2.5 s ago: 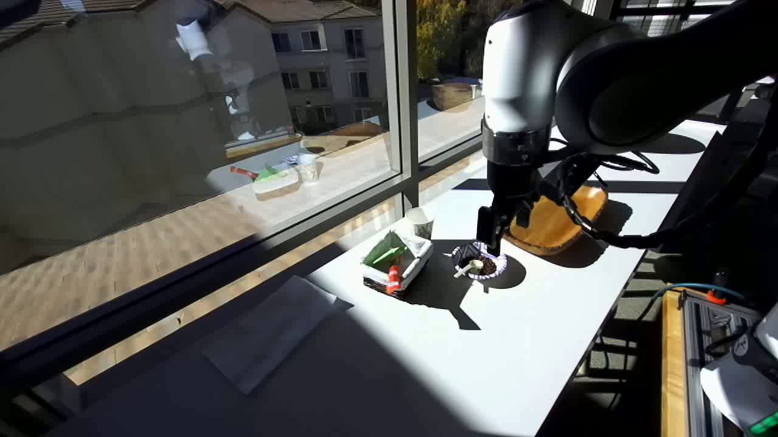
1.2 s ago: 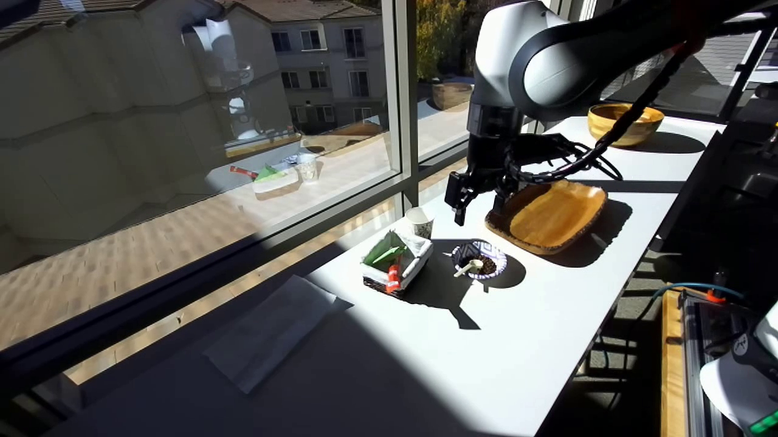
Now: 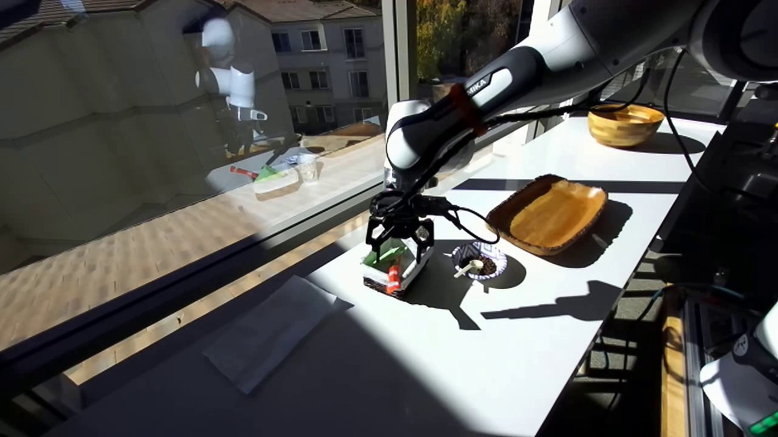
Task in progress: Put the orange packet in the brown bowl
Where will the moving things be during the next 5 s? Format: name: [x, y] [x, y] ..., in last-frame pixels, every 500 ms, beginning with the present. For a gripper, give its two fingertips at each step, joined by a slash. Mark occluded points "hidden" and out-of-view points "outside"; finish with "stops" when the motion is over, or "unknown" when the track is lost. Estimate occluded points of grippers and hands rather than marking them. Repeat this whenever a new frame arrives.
orange packet: [395, 272] [395, 272] [395, 272] [398, 272] [400, 271] [397, 268] [387, 257] [388, 250] [417, 241] [478, 227] [539, 212]
gripper: [417, 261]/[380, 261] [416, 264]/[379, 264] [419, 278]/[382, 279] [415, 283]/[389, 284] [404, 286]/[397, 286] [400, 284]/[393, 284] [385, 275]/[378, 274] [385, 274]/[377, 273] [398, 262]/[390, 260] [448, 248]/[441, 246] [527, 230]/[520, 228]

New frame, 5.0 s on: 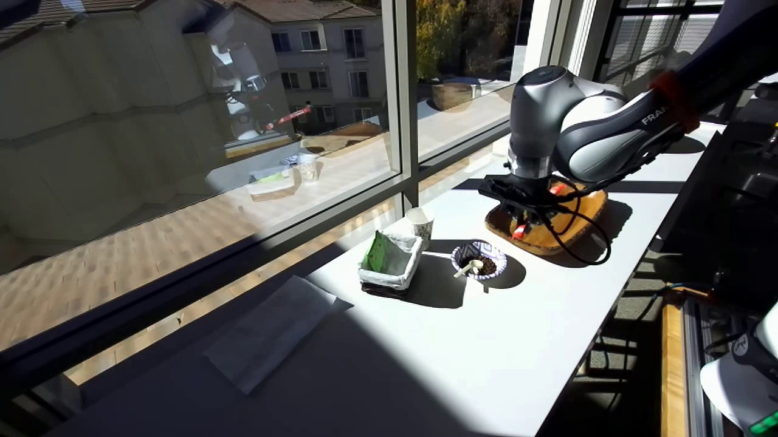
orange packet: [539, 212] [544, 201] [550, 190] [546, 195] [535, 217] [538, 217] [533, 219] [525, 222] stops
gripper: [527, 230]/[520, 228] [541, 224]/[534, 222] [540, 208]/[534, 205] [535, 207]/[530, 203] [520, 234]/[516, 231] [528, 234]/[524, 231] [520, 232]/[515, 228] [514, 236]/[509, 232] [527, 244]/[507, 229] [547, 235]/[518, 218] [580, 181]/[541, 175]

